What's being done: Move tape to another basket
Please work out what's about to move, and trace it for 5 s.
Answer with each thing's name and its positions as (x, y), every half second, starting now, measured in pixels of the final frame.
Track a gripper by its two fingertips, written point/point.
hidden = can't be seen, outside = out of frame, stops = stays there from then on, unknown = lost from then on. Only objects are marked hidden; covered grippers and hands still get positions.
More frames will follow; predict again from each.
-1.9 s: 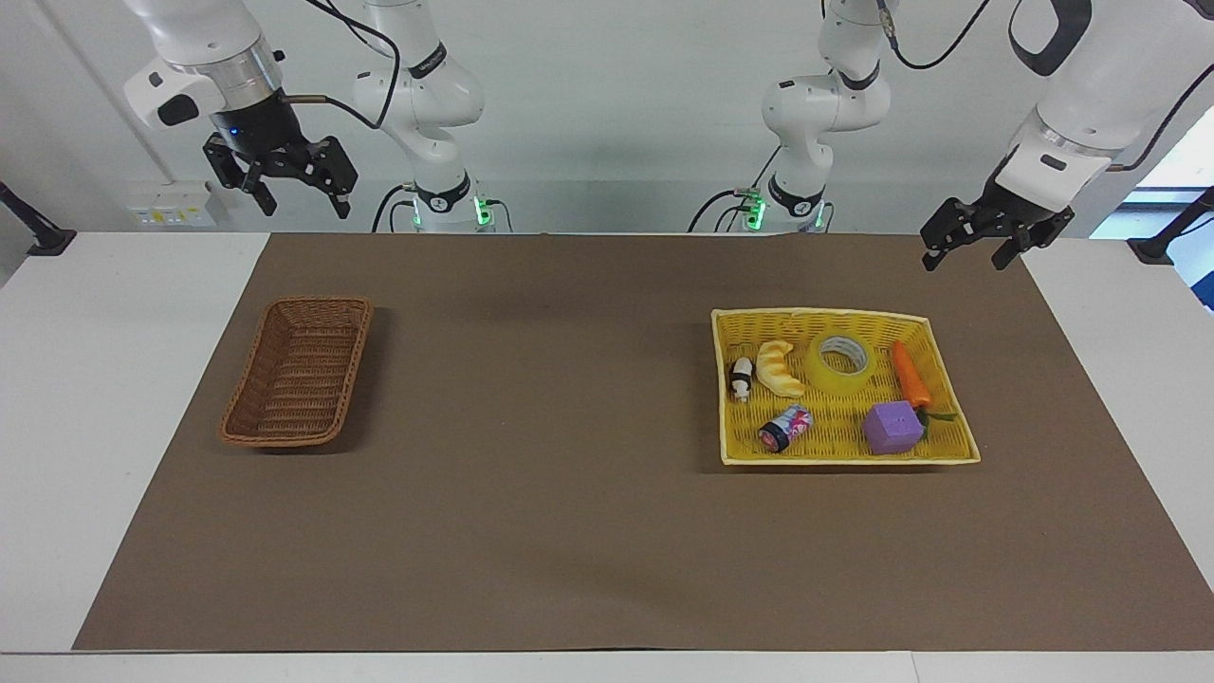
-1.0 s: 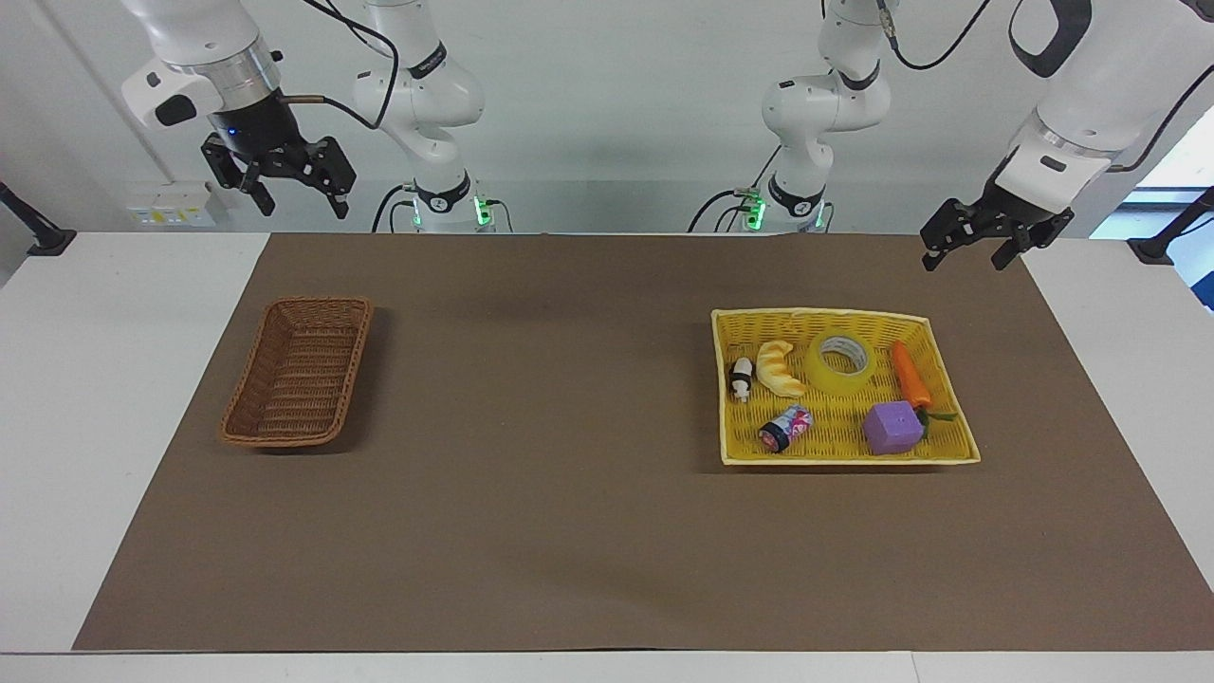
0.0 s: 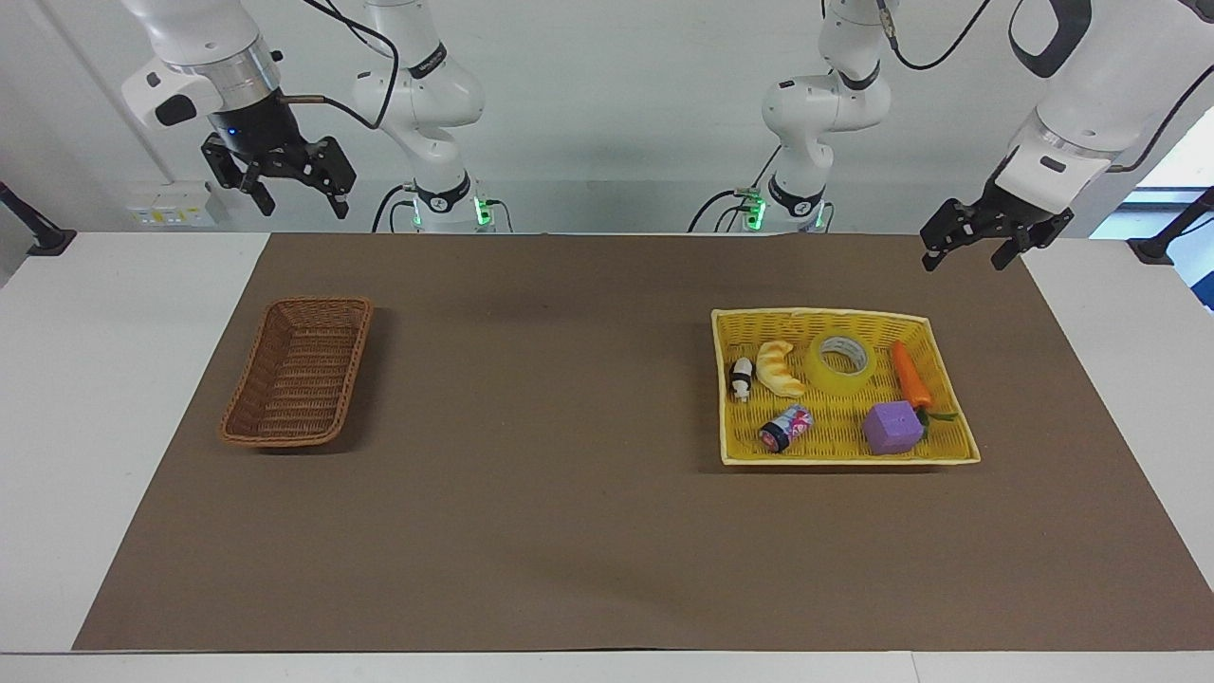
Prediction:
yellow tape roll: (840, 362) (840, 362) (840, 362) (840, 362) (840, 362) (840, 362) (840, 362) (845, 359) (870, 342) (887, 302) (832, 305)
robot's left gripper: (934, 265)/(998, 263) (933, 265)/(998, 263) (932, 265)/(996, 263) (925, 275)/(988, 273) (899, 325)/(956, 322) (864, 351)/(912, 347) (845, 363)/(875, 360) (857, 368)/(868, 366) (884, 348)/(895, 347) (907, 306)/(918, 305) (859, 307)/(871, 305)

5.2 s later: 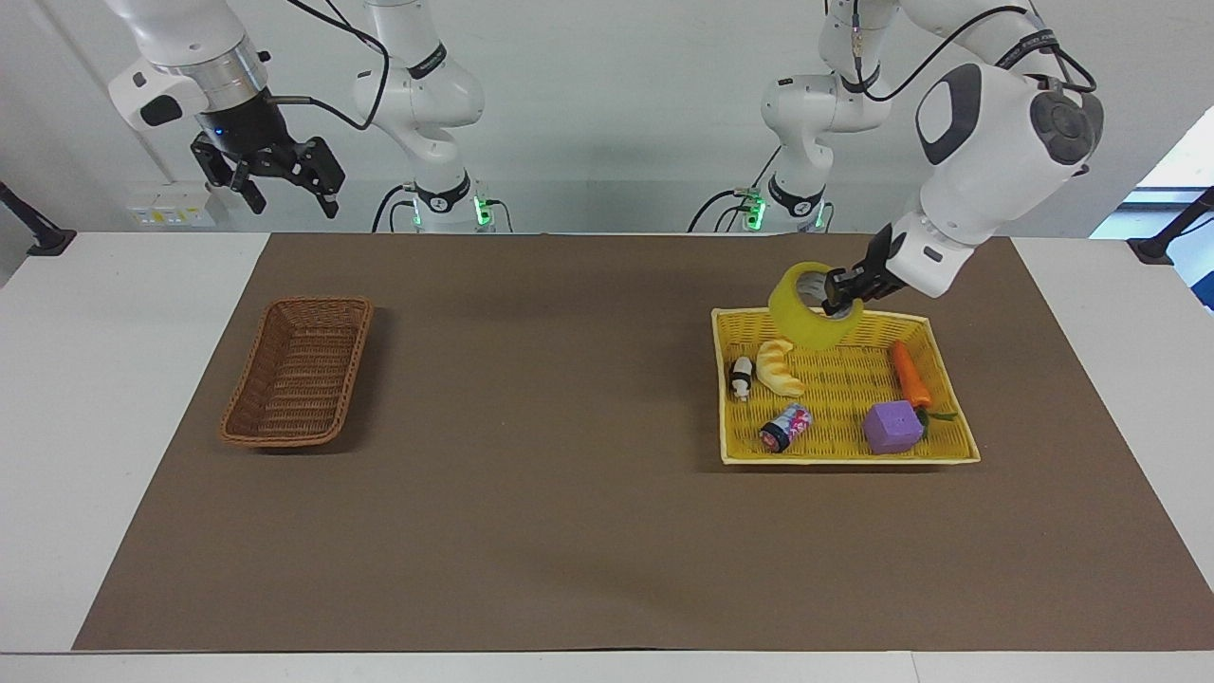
yellow tape roll: (814, 305) (720, 305) (643, 301) (593, 284) (572, 276) (568, 273) (549, 273) (487, 280) (370, 310) (323, 340) (314, 351)
robot's left gripper: (828, 311)/(840, 309) (733, 316)/(744, 316) (654, 311)/(665, 312) (601, 293)/(612, 296) (584, 284)/(595, 288) (580, 280)/(597, 286) (566, 263)/(610, 283) (633, 275)/(674, 290) (741, 317)/(787, 321) (871, 326)/(926, 328) (944, 263)/(1010, 264)
robot's right gripper: (264, 207)/(332, 211) (323, 197)/(394, 192) (429, 252)/(492, 237) (520, 268)/(577, 253) (524, 276)/(577, 259) (544, 274)/(561, 268) (549, 274)/(549, 274) (481, 288)/(481, 288) (358, 317)/(358, 317) (313, 348)/(313, 348) (308, 356)/(308, 356)

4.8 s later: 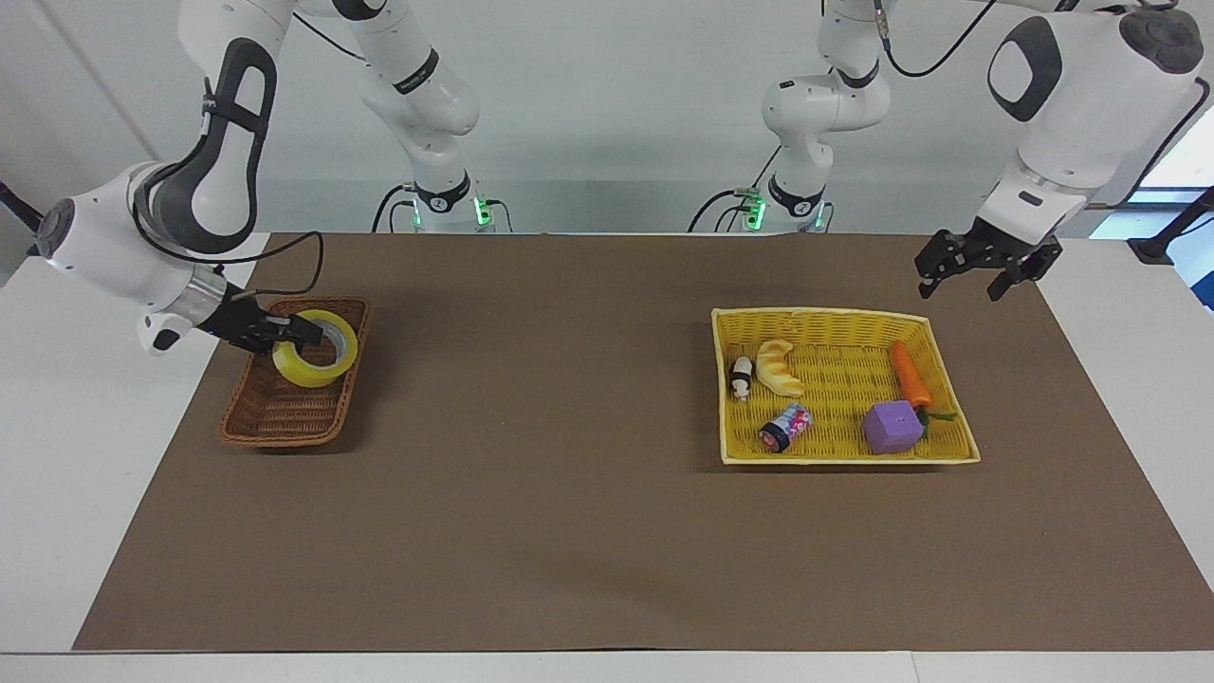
yellow tape roll: (315, 347) (313, 357) (307, 364) stops
robot's left gripper: (929, 293)/(993, 294) (955, 248)/(1023, 249) stops
robot's right gripper: (308, 353)/(308, 353) (305, 361)/(310, 360) (288, 364)/(320, 356) (278, 364)/(319, 354) (256, 367)/(307, 356) (259, 338)/(322, 332) (319, 275)/(381, 281) (397, 235)/(458, 246) (293, 188)/(357, 200) (272, 195)/(334, 208) (273, 196)/(334, 208)

